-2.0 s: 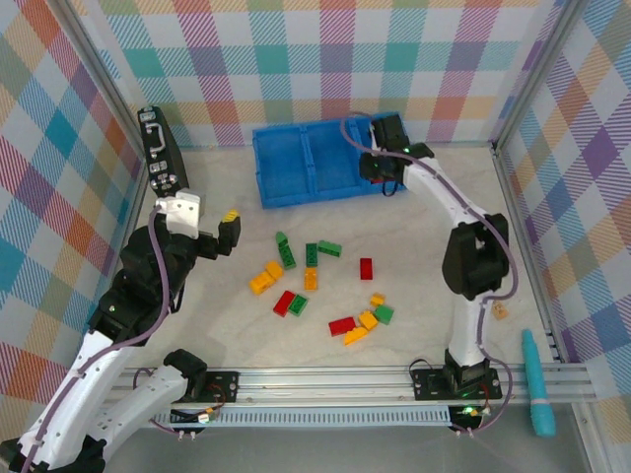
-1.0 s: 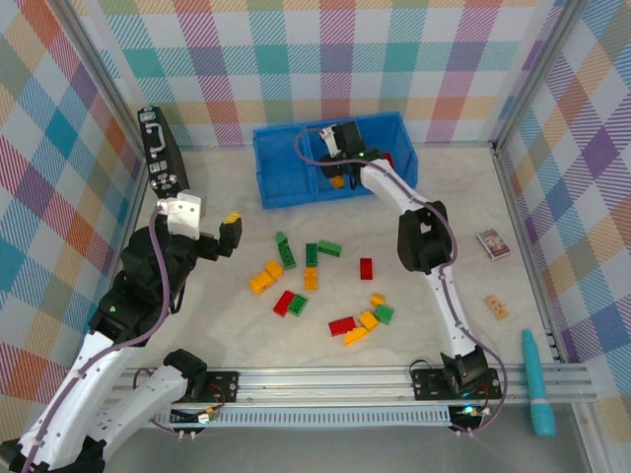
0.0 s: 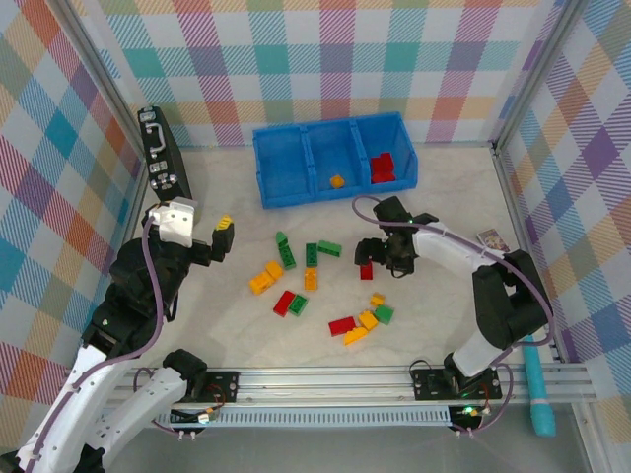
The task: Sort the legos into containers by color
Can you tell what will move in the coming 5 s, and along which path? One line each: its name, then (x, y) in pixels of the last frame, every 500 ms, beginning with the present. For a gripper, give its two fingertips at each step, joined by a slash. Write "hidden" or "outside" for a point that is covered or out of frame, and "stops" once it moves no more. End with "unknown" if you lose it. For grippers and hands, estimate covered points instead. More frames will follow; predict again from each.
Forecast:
red brick: (366, 268) (369, 251) (373, 235) (377, 218) hidden (393, 171) (398, 170) stops
robot's left gripper: (178, 203)/(225, 215) (181, 202)/(227, 215) (185, 203)/(231, 217) (185, 202)/(231, 217) (184, 202)/(230, 218) (183, 199)/(228, 217) (182, 200)/(227, 218) (185, 205)/(231, 223) (190, 208)/(234, 228) (194, 208)/(237, 229) (196, 208)/(239, 229)
robot's right gripper: (362, 262)/(393, 267) (357, 265)/(381, 268) (364, 269)/(375, 268) (372, 216)/(382, 215) (384, 145)/(394, 144) (382, 161)/(395, 159) (383, 164)/(405, 161) (329, 213)/(352, 203) (315, 247)/(333, 230) (326, 255)/(337, 244) (320, 229)/(325, 224)

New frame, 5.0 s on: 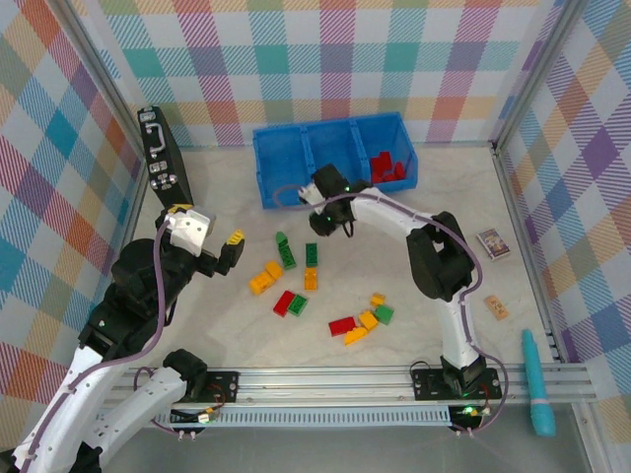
robot's left gripper: (196, 208)/(239, 229) (189, 209)/(233, 230) (188, 211)/(232, 232) (212, 235)/(250, 252) (225, 269)/(262, 269) (234, 287)/(268, 276) (239, 289)/(273, 278) (255, 275)/(285, 272) (254, 288)/(281, 290) (262, 289)/(274, 290) (277, 257)/(288, 258)
robot's right gripper: (319, 227)/(325, 222) (288, 177)/(294, 172) (280, 182)/(291, 171) (273, 163)/(289, 149) (305, 177)/(331, 158) (348, 217)/(380, 199) (350, 228)/(382, 212) (351, 229)/(383, 213) (350, 232)/(381, 217) (348, 233)/(379, 219) (364, 239)/(397, 224)

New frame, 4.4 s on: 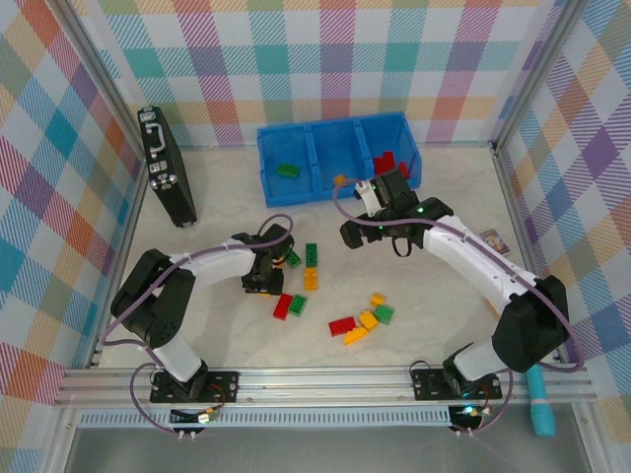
large yellow brick: (263, 287) hidden hidden hidden hidden (348, 162) (348, 162) (348, 162) (348, 162) hidden hidden
robot's left gripper: (260, 289)/(274, 290) (268, 275)/(279, 275) (330, 203)/(341, 203) (349, 175)/(359, 173) (337, 168)/(354, 166) (310, 197)/(330, 200) (299, 261)/(322, 268) (294, 274)/(315, 279) (306, 282)/(316, 283) (316, 243)/(323, 244) (338, 180)/(345, 180)
robot's right gripper: (349, 232)/(380, 217) (359, 237)/(391, 223) (376, 236)/(410, 218) (383, 232)/(419, 212) (384, 232)/(420, 212) (384, 233)/(420, 213) (379, 233)/(414, 214) (380, 231)/(415, 212) (381, 230)/(418, 211) (384, 228)/(422, 209) (392, 224)/(431, 206)

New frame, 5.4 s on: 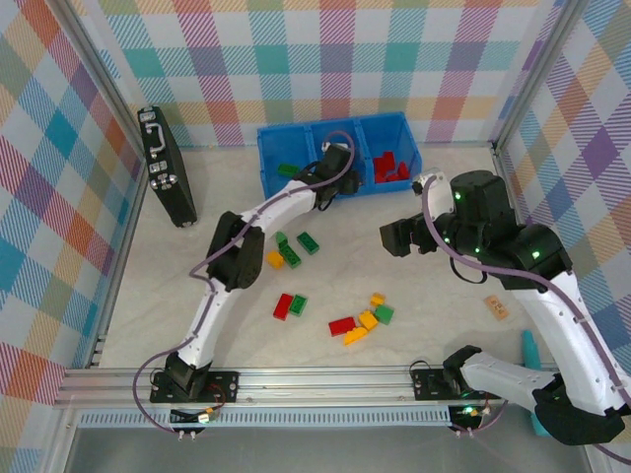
blue three-compartment bin: (338, 160) (338, 160) (338, 160) (338, 160) (338, 160) (338, 160) (338, 159) (337, 158) (334, 160) (330, 184) (326, 213)
small orange brick: hidden (325, 172) (325, 172) (325, 172) (325, 172) (325, 172) hidden hidden hidden hidden (311, 194)
red brick: (403, 170) (403, 170) (403, 170) (403, 170) (403, 170) (403, 170) (403, 170) (403, 171) (399, 176) (397, 191) (394, 209)
large yellow brick: hidden (345, 156) (345, 156) (345, 156) (345, 156) (345, 156) hidden hidden hidden hidden (341, 203)
long orange brick: hidden (350, 183) (350, 183) (350, 183) (350, 183) (350, 183) hidden (350, 181) hidden hidden (317, 204)
square yellow brick: (368, 319) (368, 319) hidden hidden hidden hidden hidden hidden hidden hidden (329, 198)
robot's left gripper: (333, 178)/(352, 179) (343, 230)/(359, 248) (357, 298)/(373, 319) (364, 310)/(378, 328) (367, 309)/(376, 319) (348, 197)/(358, 205) (344, 173)/(354, 178) (332, 164)/(343, 168) (327, 166)/(349, 173) (320, 132)/(346, 140) (319, 152)/(343, 158)
robot's right gripper: (385, 228)/(422, 211) (392, 214)/(432, 193) (399, 193)/(441, 166) (402, 187)/(445, 158) (401, 182)/(445, 153) (403, 193)/(446, 165) (391, 224)/(431, 207) (378, 257)/(414, 251) (374, 282)/(408, 283) (370, 290)/(399, 295) (373, 287)/(402, 293)

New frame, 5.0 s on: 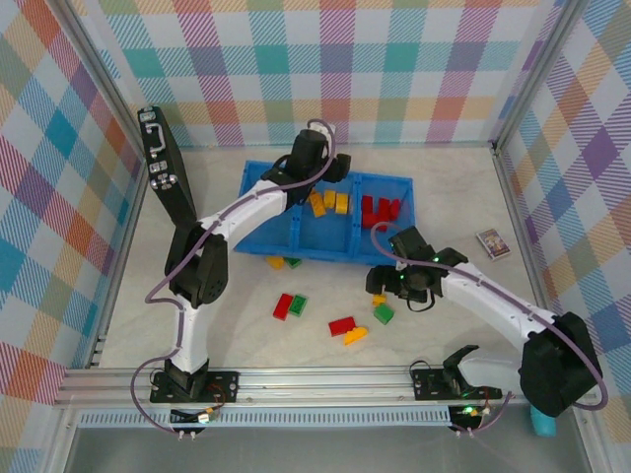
blue three-compartment bin: (326, 213) (325, 210) (323, 206) (325, 203) (327, 201) (328, 196) (327, 190) (326, 184) stops
small orange brick: (311, 194) (310, 196) hidden hidden hidden hidden hidden hidden hidden (310, 169) (310, 169)
red brick: (394, 209) (394, 207) (393, 206) (395, 203) (397, 201) (396, 194) (393, 184) (390, 174) stops
large yellow brick: (341, 203) (342, 202) (341, 200) (343, 198) (344, 195) (344, 189) (342, 181) (341, 173) stops
long orange brick: (317, 204) (322, 207) (321, 204) (323, 202) (325, 199) (325, 194) (324, 186) (323, 179) stops
square yellow brick: (329, 198) (331, 198) (331, 197) (333, 195) (335, 192) (334, 186) (332, 178) (331, 170) stops
robot's left gripper: (319, 152)/(343, 157) (299, 150)/(326, 156) (292, 183)/(318, 190) (292, 191)/(305, 194) (298, 189)/(305, 190) (292, 181)/(299, 181) (294, 171)/(301, 171) (291, 172)/(310, 170) (287, 138)/(314, 138) (222, 141)/(259, 144) (192, 222)/(232, 228)
robot's right gripper: (372, 287)/(402, 293) (370, 281)/(400, 286) (370, 278)/(401, 282) (372, 277)/(404, 279) (370, 275)/(403, 276) (371, 276)/(404, 277) (371, 280)/(405, 281) (368, 288)/(400, 289) (372, 297)/(393, 298) (379, 290)/(389, 290) (343, 201)/(354, 198)

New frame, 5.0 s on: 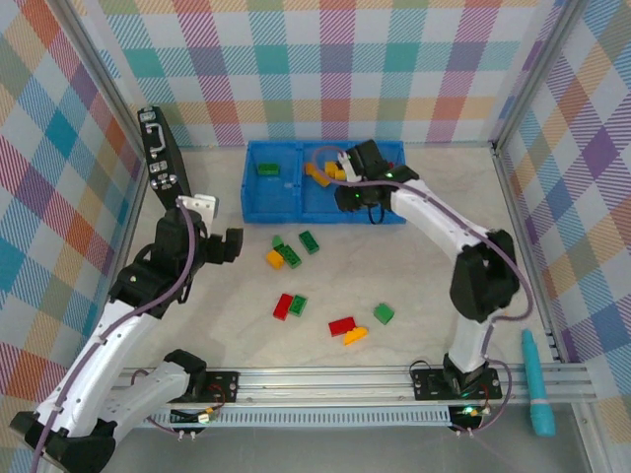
square green brick: (384, 313) (384, 313) (384, 313) (384, 313) (384, 313) (384, 313) hidden hidden hidden (273, 194) (263, 189)
robot's left gripper: (192, 222)/(232, 229) (201, 237)/(239, 245) (203, 236)/(241, 245) (210, 237)/(246, 247) (210, 237)/(247, 247) (210, 237)/(247, 247) (207, 237)/(244, 246) (204, 243)/(242, 249) (220, 273)/(251, 263) (237, 271)/(264, 256) (258, 262)/(283, 248)
robot's right gripper: (342, 200)/(353, 197) (320, 184)/(336, 177) (337, 191)/(360, 181) (376, 295)/(409, 301) (371, 303)/(401, 317) (374, 309)/(393, 319) (362, 271)/(375, 274) (291, 155)/(302, 149) (276, 187)/(286, 178) (271, 189)/(285, 174) (292, 165)/(310, 146)

